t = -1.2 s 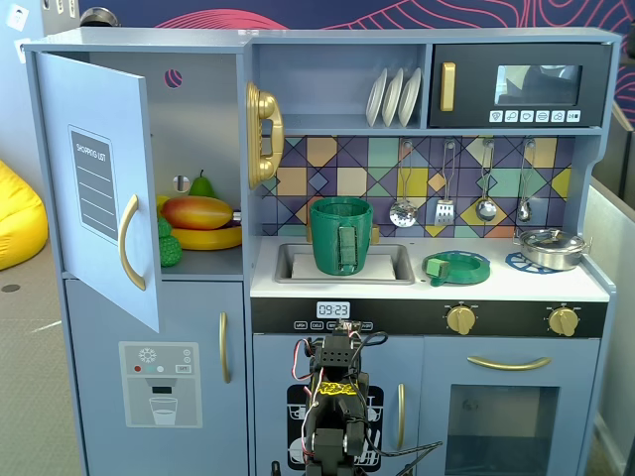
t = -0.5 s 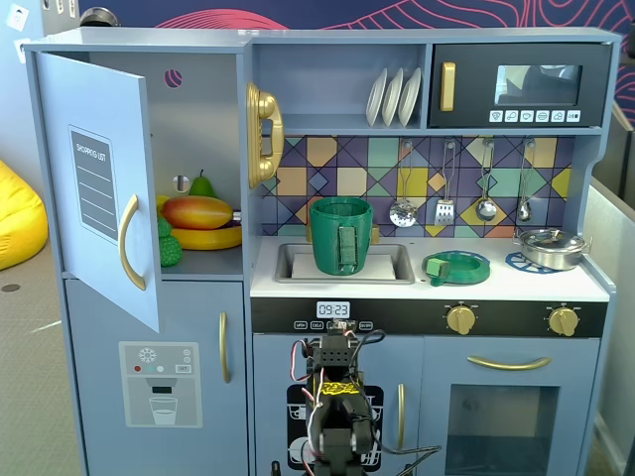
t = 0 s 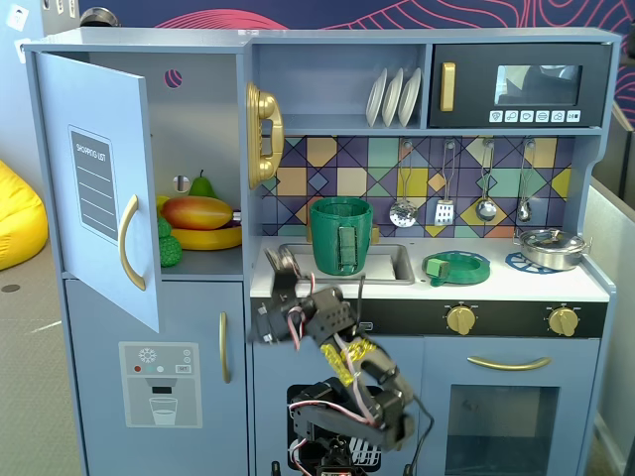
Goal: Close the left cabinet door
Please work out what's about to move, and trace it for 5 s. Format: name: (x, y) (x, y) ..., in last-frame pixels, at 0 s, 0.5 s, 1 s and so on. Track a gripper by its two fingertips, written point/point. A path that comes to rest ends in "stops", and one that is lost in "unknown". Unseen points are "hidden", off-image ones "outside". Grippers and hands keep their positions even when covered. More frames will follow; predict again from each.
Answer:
blue cabinet door with shopping list: (101, 181) (101, 181) (101, 181) (103, 181) (114, 178) (137, 170) (139, 167) (141, 164) stops
gripper: (267, 350)/(267, 350) (202, 279)/(202, 279) (134, 243)/(134, 243) (79, 237)/(79, 237) (118, 214)/(117, 214) (171, 196)/(171, 196) (219, 187)/(219, 187) (262, 220)/(262, 220) (336, 342)/(336, 342) (351, 431)/(351, 431) (352, 432)/(350, 431)

